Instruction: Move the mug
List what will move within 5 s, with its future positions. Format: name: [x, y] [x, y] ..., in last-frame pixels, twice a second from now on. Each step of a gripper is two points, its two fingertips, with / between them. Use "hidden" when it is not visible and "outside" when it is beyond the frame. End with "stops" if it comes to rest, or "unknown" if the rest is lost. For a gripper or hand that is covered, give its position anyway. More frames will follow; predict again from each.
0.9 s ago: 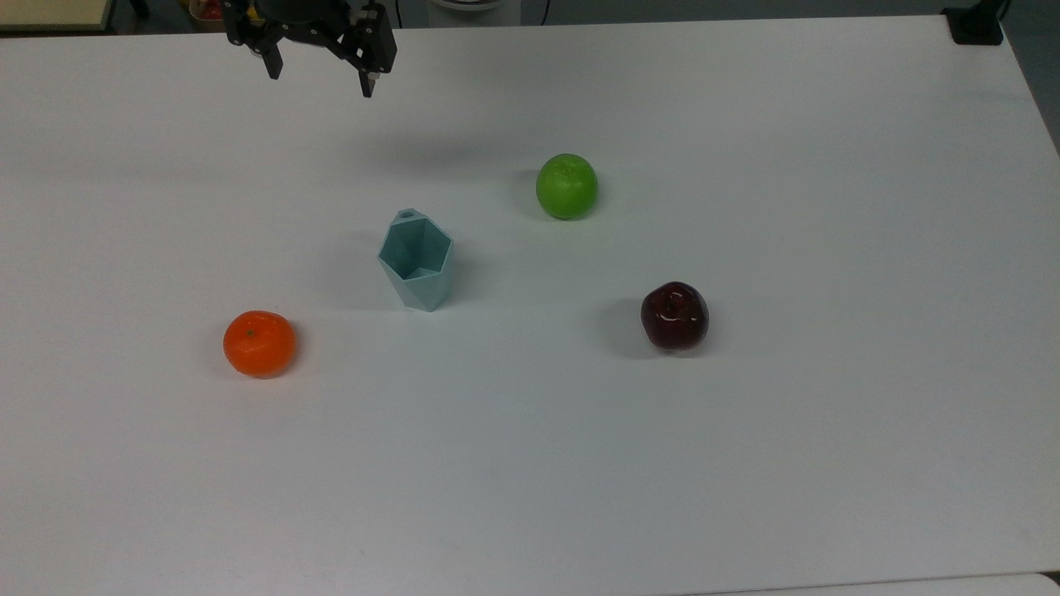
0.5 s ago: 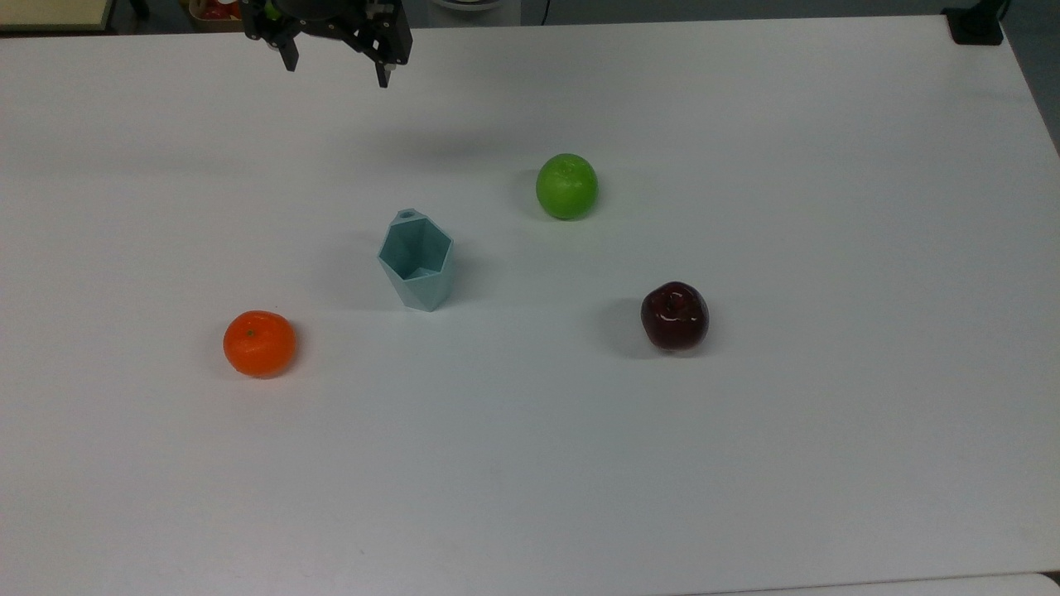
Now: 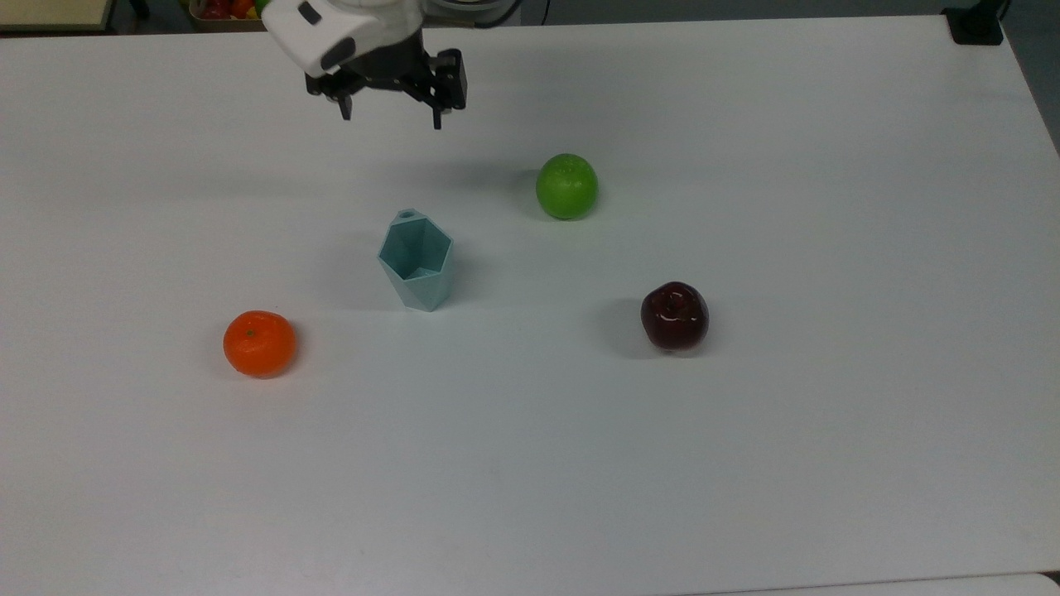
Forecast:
teal hexagonal mug: [417, 260] [417, 260] [417, 260] [417, 260] [417, 260] [417, 261] [408, 251] [378, 210] [358, 172] [377, 159] [396, 166]
gripper: [357, 117]/[436, 121] [375, 154]/[448, 146] [386, 214]/[449, 203] [395, 218]/[439, 209] [405, 217]/[430, 212] [409, 217]/[427, 213] [407, 212]/[426, 208] [378, 167]/[398, 164] [356, 131]/[377, 129] [376, 113]/[395, 112] [400, 123]/[418, 123]

